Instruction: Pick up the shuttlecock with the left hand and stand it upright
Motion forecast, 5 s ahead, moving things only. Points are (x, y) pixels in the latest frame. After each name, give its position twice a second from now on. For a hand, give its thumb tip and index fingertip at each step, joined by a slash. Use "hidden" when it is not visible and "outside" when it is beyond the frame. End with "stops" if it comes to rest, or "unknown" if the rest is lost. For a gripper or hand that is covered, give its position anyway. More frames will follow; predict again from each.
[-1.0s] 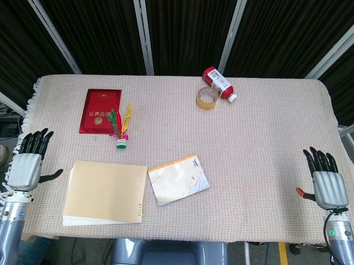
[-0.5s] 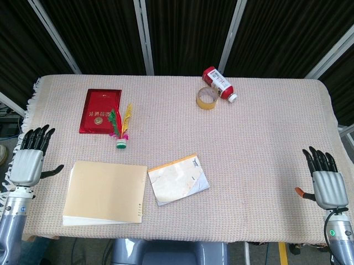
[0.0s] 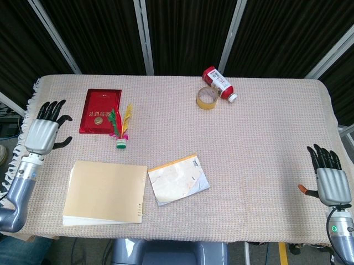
colorful feather shuttlecock: (121, 126) (121, 126) (121, 126) (121, 126) (121, 126) (119, 127) (117, 126) (119, 119) (126, 121) (110, 126) (102, 129)
left robot hand: (71, 137)/(72, 120) (92, 125)/(95, 110) (102, 128)/(108, 109) (110, 129)/(117, 109) (112, 129)/(120, 112) (112, 127)/(117, 115) (110, 124)/(114, 117) (111, 120)/(115, 114) (114, 120)/(119, 115) (99, 125)/(103, 120) (92, 128)/(97, 121)
right robot hand: (299, 185)/(308, 146) (305, 182)/(316, 144) (306, 179)/(317, 142) (306, 177)/(319, 139) (308, 177)/(321, 139) (308, 177)/(320, 139) (306, 177)/(318, 139) (304, 178)/(315, 140) (302, 179)/(313, 141) (301, 181)/(312, 142) (298, 180)/(308, 142)

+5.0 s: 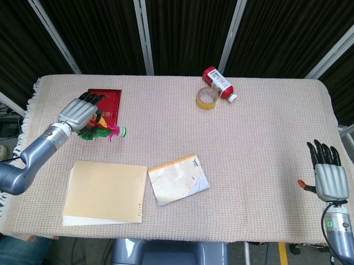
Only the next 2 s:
colorful feather shuttlecock: (102, 129) (112, 147) (116, 150) (122, 147) (127, 143)
left robot hand: (92, 128)/(97, 121) (105, 144)/(110, 138) (111, 148)/(123, 133) (121, 144)/(142, 114) (131, 139)/(150, 108)

